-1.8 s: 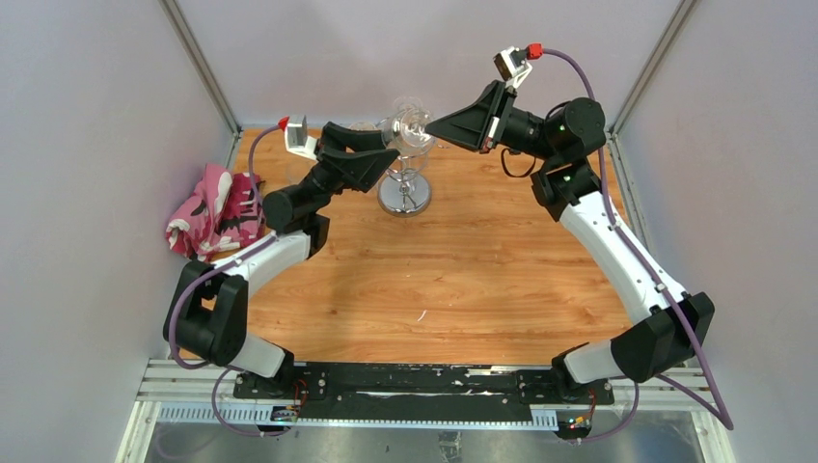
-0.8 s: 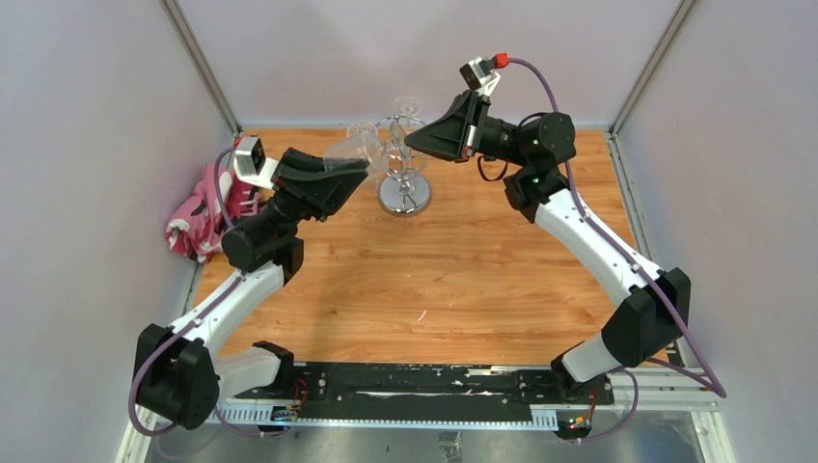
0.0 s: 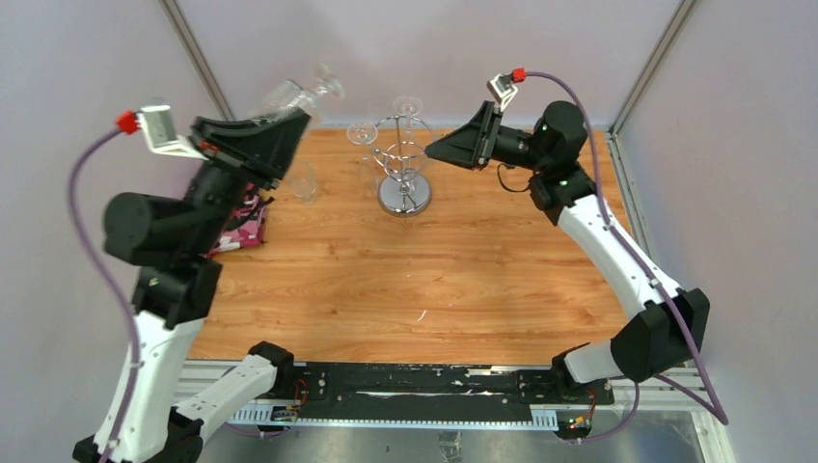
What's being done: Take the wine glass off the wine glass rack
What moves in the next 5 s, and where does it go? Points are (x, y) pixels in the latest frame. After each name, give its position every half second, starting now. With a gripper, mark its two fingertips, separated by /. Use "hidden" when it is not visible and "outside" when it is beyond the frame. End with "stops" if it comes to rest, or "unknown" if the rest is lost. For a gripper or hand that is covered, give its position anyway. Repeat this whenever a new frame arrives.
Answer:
clear wine glass: (295, 100) hidden (309, 219) (302, 221) stops
robot's left gripper: (305, 106)/(310, 109) (310, 202)/(318, 202) (318, 220)/(325, 219) (305, 221)/(312, 220) (304, 218)/(312, 216) (285, 205)/(303, 201) (304, 149)/(320, 145) (317, 141)/(330, 140) (316, 143)/(329, 142) (310, 146)/(325, 146) (307, 149)/(322, 148)
robot's right gripper: (426, 147)/(427, 151) (476, 148)/(494, 146) (488, 156)/(507, 155) (486, 156)/(503, 156) (485, 156)/(503, 156) (480, 158)/(497, 159) (475, 136)/(485, 140) (449, 96)/(455, 100) (419, 101)/(423, 105) (413, 105)/(415, 107) (412, 107)/(415, 111)

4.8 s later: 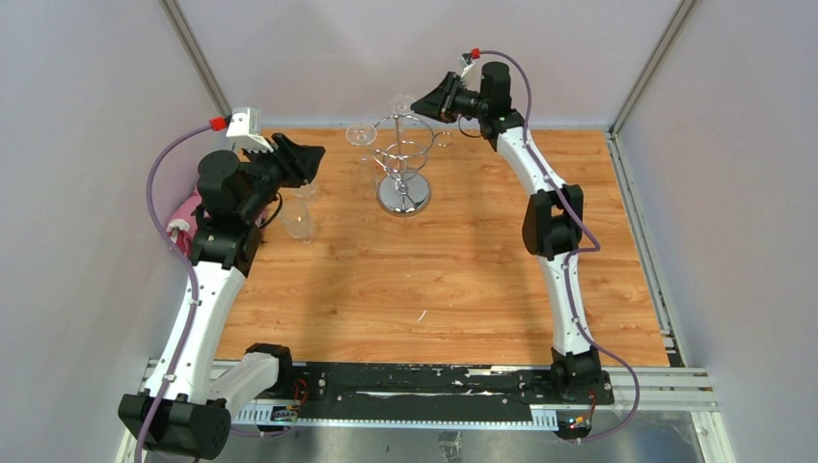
clear wine glass: (406, 128) (406, 128) (406, 127) (405, 126) (406, 120) (425, 112) (465, 104) (485, 99) (475, 114) (429, 130) (421, 124)
robot's left gripper: (308, 148)/(323, 147) (308, 150)/(322, 150) (313, 153)/(327, 152) (314, 155)/(328, 154) (313, 155)/(327, 154) (313, 155)/(327, 154) (327, 151)/(340, 151) (366, 119)/(375, 126) (386, 107)/(381, 119) (386, 108)/(379, 121) (385, 117)/(376, 132)
robot's right gripper: (412, 107)/(415, 110) (411, 103)/(414, 107) (411, 98)/(413, 101) (412, 101)/(412, 101) (415, 92)/(415, 92) (425, 81)/(425, 81) (488, 77)/(488, 77) (518, 74)/(518, 74) (509, 98)/(509, 98) (467, 114)/(467, 114) (457, 101)/(457, 101)

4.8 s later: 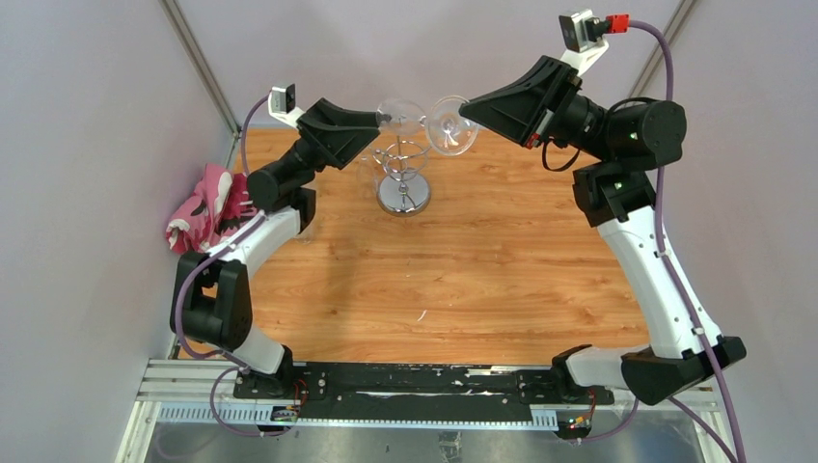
clear wine glass: (424, 123) (413, 127) (399, 138) (375, 136) (319, 126) (272, 189) (271, 230) (292, 252) stops
robot's left gripper: (385, 115)/(377, 127) (384, 129)/(375, 144) (357, 159)/(354, 163) (350, 159)/(350, 163) (285, 137)/(289, 137) (260, 188)/(266, 187) (280, 240)/(285, 239) (299, 249)/(304, 248) (304, 250)/(309, 249) (299, 249)/(316, 247) (290, 220)/(308, 217)
robot's right gripper: (461, 105)/(461, 105) (461, 104)/(461, 104) (467, 98)/(467, 98) (448, 100)/(447, 100) (459, 124)/(455, 126) (482, 129)/(485, 132) stops

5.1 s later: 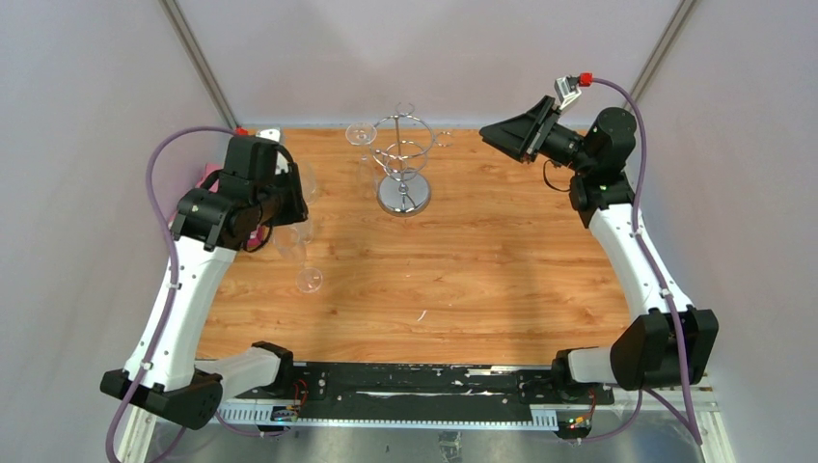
robot's left gripper: (287, 210)/(305, 208) (331, 156)/(346, 150) (330, 138)/(343, 129) (337, 142)/(350, 134) (342, 141)/(355, 132) (348, 133)/(357, 127) (351, 136)/(358, 132) (353, 144)/(360, 139) (351, 136)/(359, 131) (354, 133)/(358, 130) (358, 131)/(363, 128)
robot's right gripper: (482, 129)/(484, 136) (480, 131)/(482, 137) (470, 137)/(474, 145) (467, 135)/(471, 143) (466, 132)/(469, 140) (466, 129)/(468, 137) stops

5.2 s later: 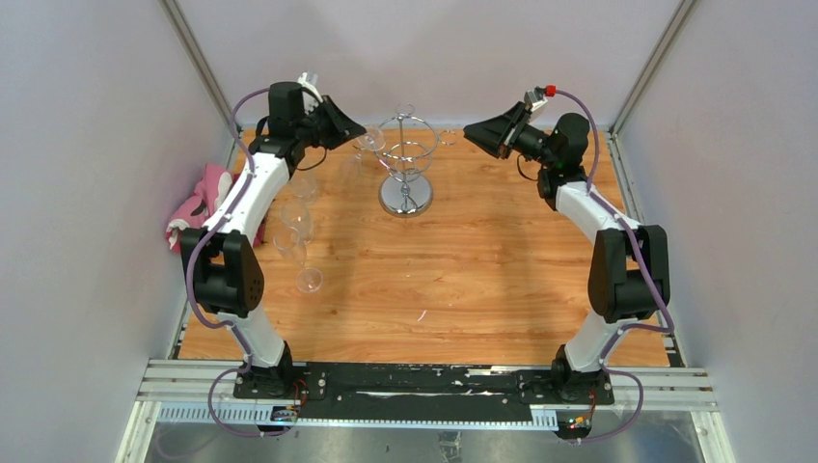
clear wine glass: (358, 162) (349, 166) (339, 160) (343, 139) (354, 118) (382, 106) (398, 112) (400, 119) (406, 119) (414, 114) (419, 107)
robot's left gripper: (363, 131)/(365, 130) (357, 136)/(359, 135) (338, 131)/(339, 129) (317, 100)/(318, 98) (301, 97)/(302, 98) (355, 92)/(353, 93) (348, 121)/(347, 124) (352, 125)/(350, 127) (360, 116)/(358, 118) (357, 105)/(355, 107) (351, 89)/(349, 90)
robot's right gripper: (465, 128)/(464, 134) (465, 127)/(464, 133) (464, 130)/(464, 135) (465, 131)/(464, 137) (469, 131)/(471, 136) (486, 117)/(478, 114) (476, 101)/(465, 97) (458, 99)/(445, 94) (447, 103)/(433, 99) (453, 111)/(444, 108) (460, 106)/(456, 105)

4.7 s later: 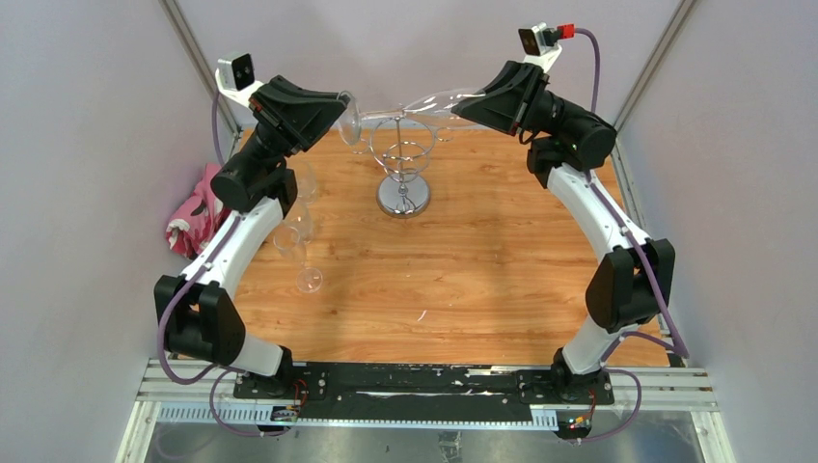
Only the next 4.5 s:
clear wine glass: (418, 110) (419, 105) (428, 107) (434, 109) (438, 113) (444, 119) (455, 126) (475, 137) (498, 140) (509, 156)
robot's left gripper: (353, 98)/(351, 99) (351, 89)/(349, 90) (363, 82)/(353, 87) (377, 91)/(368, 96) (377, 91)/(369, 96) (383, 95)/(381, 98) (377, 111)/(381, 114) (370, 117)/(378, 121) (341, 115)/(355, 116) (302, 145)/(317, 145)
robot's right gripper: (456, 110)/(451, 108) (460, 106)/(456, 105) (464, 116)/(461, 114) (467, 128)/(467, 125) (465, 131)/(466, 129) (466, 133)/(468, 131) (477, 137)/(479, 136) (491, 147)/(495, 146) (509, 134)/(513, 134) (505, 159)/(509, 158)

